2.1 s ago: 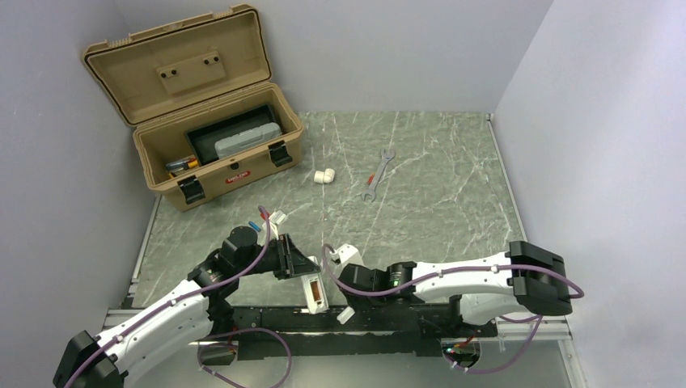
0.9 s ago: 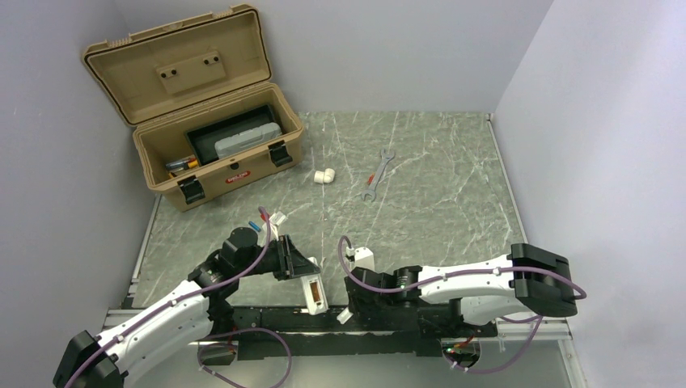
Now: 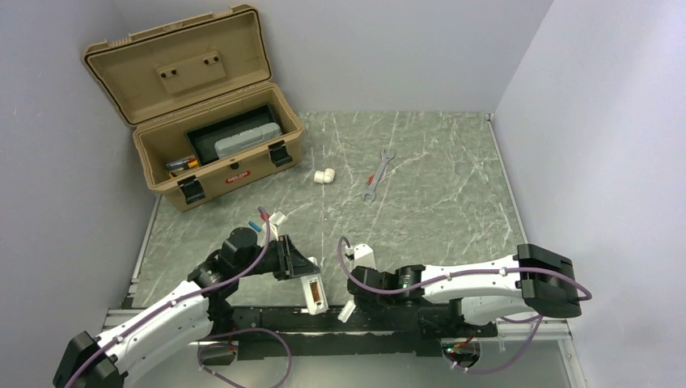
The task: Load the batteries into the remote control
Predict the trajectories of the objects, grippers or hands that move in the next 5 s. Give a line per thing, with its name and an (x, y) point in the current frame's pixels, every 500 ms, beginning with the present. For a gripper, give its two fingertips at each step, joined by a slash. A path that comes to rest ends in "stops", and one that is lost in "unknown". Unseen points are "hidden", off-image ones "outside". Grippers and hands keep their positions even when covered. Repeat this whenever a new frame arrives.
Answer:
robot's right gripper: (355, 301)/(357, 300) (351, 302)/(361, 299) (348, 306)/(358, 304) (347, 307)/(358, 306) (345, 305)/(356, 303) (340, 306)/(349, 304) (339, 306)/(345, 304) (345, 299)/(348, 298) (346, 305)/(355, 302) (340, 305)/(348, 302) (340, 302)/(349, 299)

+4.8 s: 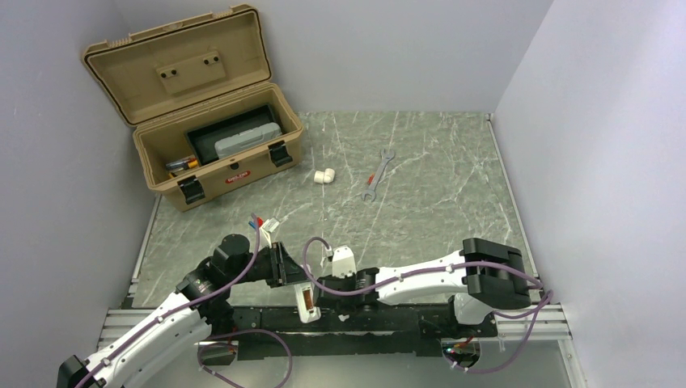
small white battery cover: (342, 312) hidden hidden hidden hidden hidden hidden hidden hidden (369, 277) (369, 277)
robot's right gripper: (338, 303)/(348, 300) (337, 302)/(348, 298) (334, 309)/(345, 305) (338, 306)/(342, 305) (344, 303)/(345, 302) (364, 270)/(364, 270) (362, 276)/(374, 272) (355, 258)/(375, 254) (376, 205)/(395, 207) (361, 175)/(367, 176) (361, 173)/(369, 174)

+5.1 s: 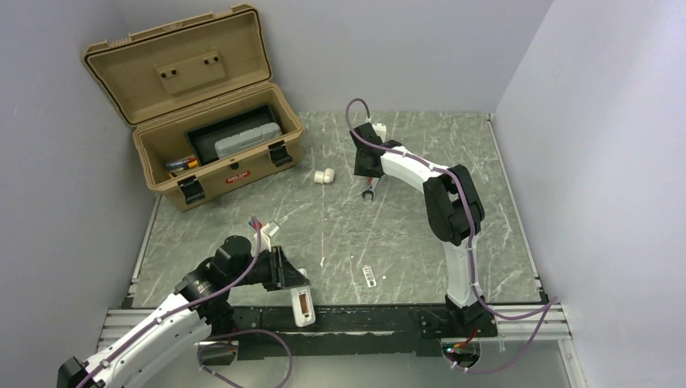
white remote control: (302, 298) (300, 299) (300, 299) (299, 299) (299, 298) (301, 291) (303, 283) (301, 277) (302, 273) (304, 266) (304, 265)
red battery: (370, 180) (370, 180) (370, 180) (370, 180) (367, 182) (349, 201) (336, 239) (341, 269) stops
robot's left gripper: (304, 282)/(308, 281) (303, 284)/(307, 283) (303, 284)/(306, 283) (302, 283)/(306, 283) (302, 283)/(306, 283) (299, 272)/(303, 272) (303, 265)/(306, 265) (299, 260)/(302, 260) (299, 254)/(301, 255) (302, 247)/(304, 249) (302, 246)/(303, 249)
robot's right gripper: (362, 173)/(370, 174) (364, 175)/(373, 176) (366, 177)/(374, 178) (365, 178)/(371, 178) (364, 178)/(366, 178) (349, 175)/(350, 174) (337, 244)/(338, 242) (343, 273)/(343, 271) (343, 272)/(343, 270) (342, 266)/(342, 263) (344, 271)/(344, 269)

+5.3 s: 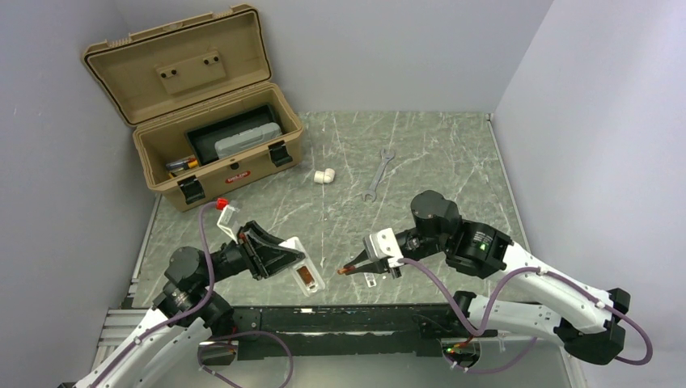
white remote control: (303, 266) (303, 267) (305, 259) (306, 252) stops
red battery: (344, 271) (346, 269) (334, 261) (321, 255) (312, 252) (312, 252) (314, 254) (316, 256) stops
robot's left gripper: (303, 247)/(304, 251) (305, 248)/(304, 253) (309, 245)/(310, 246) (303, 232)/(304, 232) stops
robot's right gripper: (345, 271)/(345, 269) (347, 269)/(346, 267) (335, 243)/(336, 241) (327, 259)/(328, 258) (318, 257)/(319, 256) (314, 253)/(316, 252) (313, 252)/(314, 250) (310, 253)/(313, 250) (308, 254)/(311, 250) (307, 253)/(313, 248) (309, 247)/(316, 240)

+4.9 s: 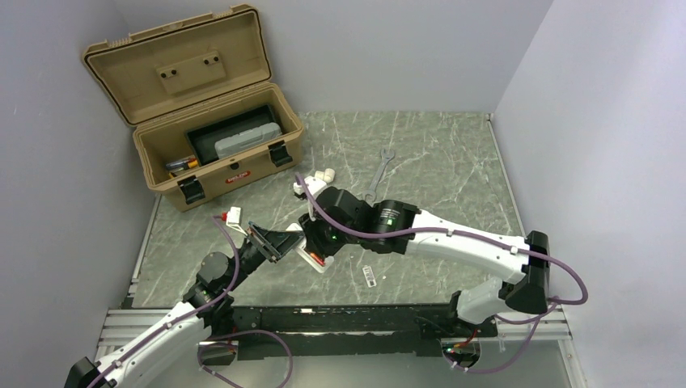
white remote control: (308, 249) (311, 255) (314, 269) stops
red battery: (317, 258) (318, 264) (319, 278) stops
robot's left gripper: (303, 232)/(304, 231) (306, 237)/(306, 237) (311, 252)/(312, 251) stops
robot's right gripper: (308, 248)/(314, 242) (327, 267)/(330, 253) (328, 282)/(324, 269) (324, 290)/(319, 277) (323, 293)/(318, 280) (320, 297)/(313, 281) (319, 299)/(312, 283) (319, 299)/(312, 283) (317, 296)/(311, 282) stops

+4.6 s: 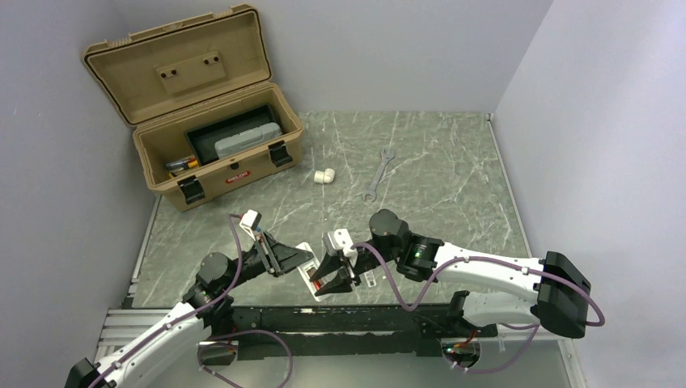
robot's right gripper: (315, 294)/(310, 281) (312, 292)/(308, 280) (313, 286)/(309, 275) (313, 285)/(309, 274) (314, 285)/(308, 271) (318, 282)/(312, 267) (320, 287)/(317, 277) stops

